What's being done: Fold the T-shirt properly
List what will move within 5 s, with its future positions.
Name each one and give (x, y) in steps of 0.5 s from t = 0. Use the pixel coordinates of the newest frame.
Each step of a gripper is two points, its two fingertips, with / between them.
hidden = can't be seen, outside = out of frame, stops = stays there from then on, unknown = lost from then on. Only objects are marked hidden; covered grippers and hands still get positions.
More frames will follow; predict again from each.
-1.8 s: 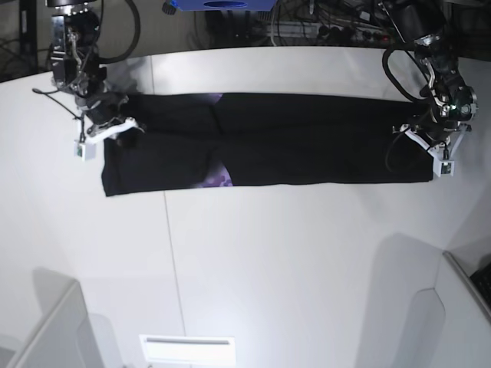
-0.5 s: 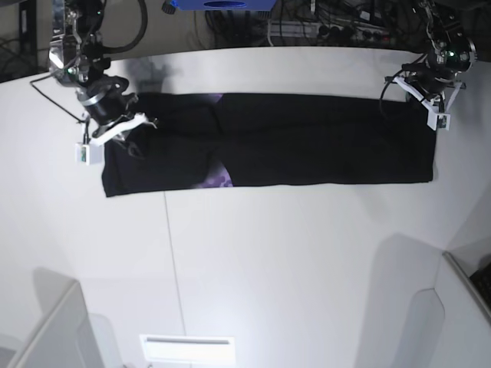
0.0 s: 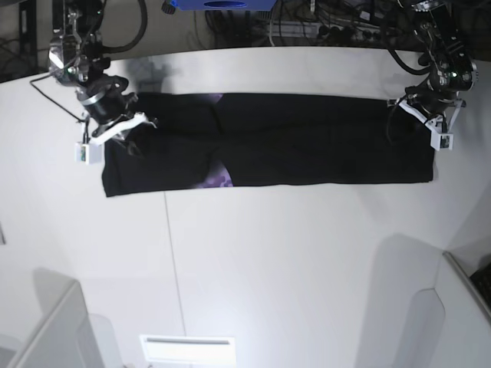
black T-shirt: (265, 141) (265, 143) (265, 143) (265, 143) (265, 143) (265, 143) (279, 140) (286, 138) (276, 138) (263, 139) (255, 140)
robot's left gripper: (410, 128)/(410, 128) (414, 134)/(413, 134) (427, 133)/(426, 133) (465, 134)/(465, 134) (468, 131)/(438, 138) (439, 144)/(412, 149) (431, 141)/(428, 141) (451, 138)/(448, 138) (409, 137)/(406, 136) (370, 136)/(367, 135) (316, 133)/(313, 132)

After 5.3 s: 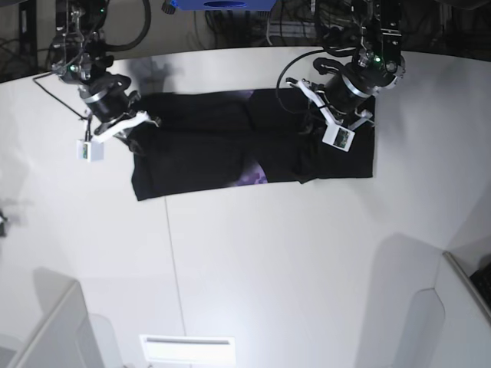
black T-shirt: (250, 140) (245, 140) (242, 140) stops
robot's left gripper: (300, 134)/(297, 132) (273, 140)/(270, 139) (267, 139)/(264, 138) (266, 140)/(263, 138) (263, 143)/(231, 125) (304, 148)/(304, 148) (413, 123)/(413, 123) (414, 132)/(414, 132) (403, 134)/(403, 134) stops
robot's right gripper: (141, 158)/(141, 158) (141, 158)/(141, 158) (141, 158)/(141, 158) (141, 158)/(141, 158) (141, 158)/(141, 158) (143, 161)/(143, 161) (129, 175)/(117, 158) (135, 161)/(117, 149) (159, 156)/(140, 147) (150, 161)/(130, 150) (149, 168)/(126, 159)

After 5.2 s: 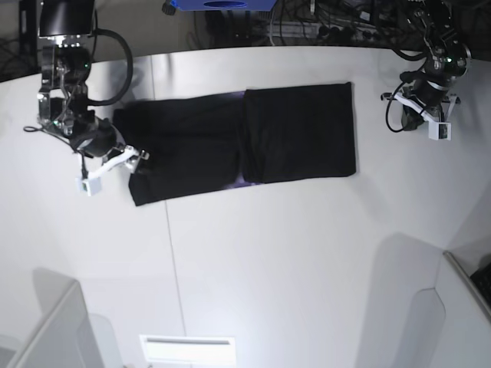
black T-shirt: (238, 142) (238, 142) (238, 142) (239, 140) (239, 140) (255, 139) (272, 138) (285, 136) (289, 137) (296, 137) (296, 138)
robot's left gripper: (404, 131)/(404, 131) (408, 126)/(408, 126) (407, 126)/(407, 126) (389, 139)/(389, 139) (369, 152)/(369, 152) (357, 154)/(357, 154) (359, 152)/(358, 152) (359, 149)/(359, 149) (358, 149)/(358, 149) (350, 149)/(349, 149) (350, 146)/(350, 146)
robot's right gripper: (148, 176)/(125, 166) (145, 168)/(123, 156) (154, 167)/(133, 155) (149, 156)/(144, 153) (150, 164)/(147, 163) (190, 166)/(187, 165) (233, 161)/(230, 160) (265, 153)/(262, 153) (282, 153)/(279, 153) (297, 155)/(294, 156) (315, 158)/(311, 159)

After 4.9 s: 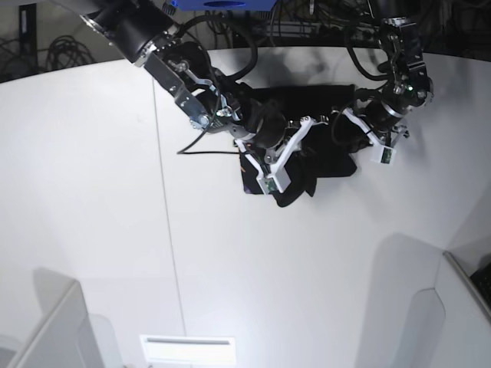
black T-shirt: (296, 138) (298, 136) (300, 134) (301, 132) (300, 131) (301, 129) (302, 129) (302, 129) (302, 129) (300, 128) (297, 125)
robot's left gripper: (346, 148)/(346, 148) (358, 145)/(358, 145) (358, 146)/(358, 146) (372, 132)/(371, 132) (407, 113)/(407, 113) (407, 112)/(407, 112) (387, 106)/(387, 106) (385, 119)/(353, 116) (374, 133)/(345, 136) (348, 131)/(342, 131) (338, 132)/(334, 130)
robot's right gripper: (312, 156)/(309, 157) (326, 145)/(323, 146) (329, 142)/(326, 143) (339, 137)/(315, 143) (362, 127)/(339, 139) (387, 106)/(368, 125) (303, 177)/(303, 177) (251, 161)/(251, 161) (251, 159)/(251, 159) (250, 154)/(249, 154) (210, 139)/(210, 139)

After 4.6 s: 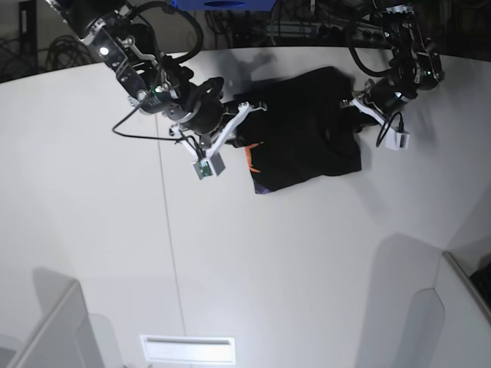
black T-shirt: (299, 128) (296, 125) (287, 123) (273, 125) (265, 128) (259, 131) (254, 132) stops
robot's left gripper: (344, 130)/(340, 130) (338, 134)/(334, 131) (324, 158)/(321, 154) (286, 177)/(285, 171) (265, 172)/(265, 167) (257, 170)/(258, 165) (242, 171)/(242, 166) (243, 174)/(244, 169) (229, 199)/(234, 170) (260, 256)/(256, 240) (330, 197)/(330, 197)
robot's right gripper: (247, 150)/(247, 150) (199, 133)/(199, 133) (170, 113)/(170, 113) (158, 114)/(158, 114) (161, 104)/(160, 103) (170, 105)/(170, 105) (172, 108)/(172, 107) (171, 106)/(171, 106) (171, 106)/(171, 106) (155, 104)/(155, 104) (122, 96)/(122, 96)

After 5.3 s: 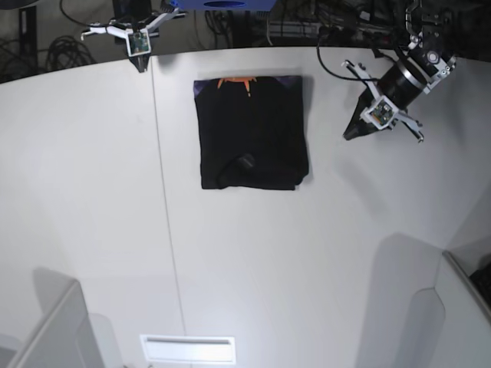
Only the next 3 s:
robot's left gripper: (346, 138)/(346, 138) (385, 70)/(384, 70) (394, 19)/(394, 19) outside (356, 9)/(356, 9) (331, 9)/(331, 9) (333, 11)/(333, 11)
robot's right gripper: (142, 74)/(141, 74) (141, 30)/(141, 30) outside outside outside outside outside

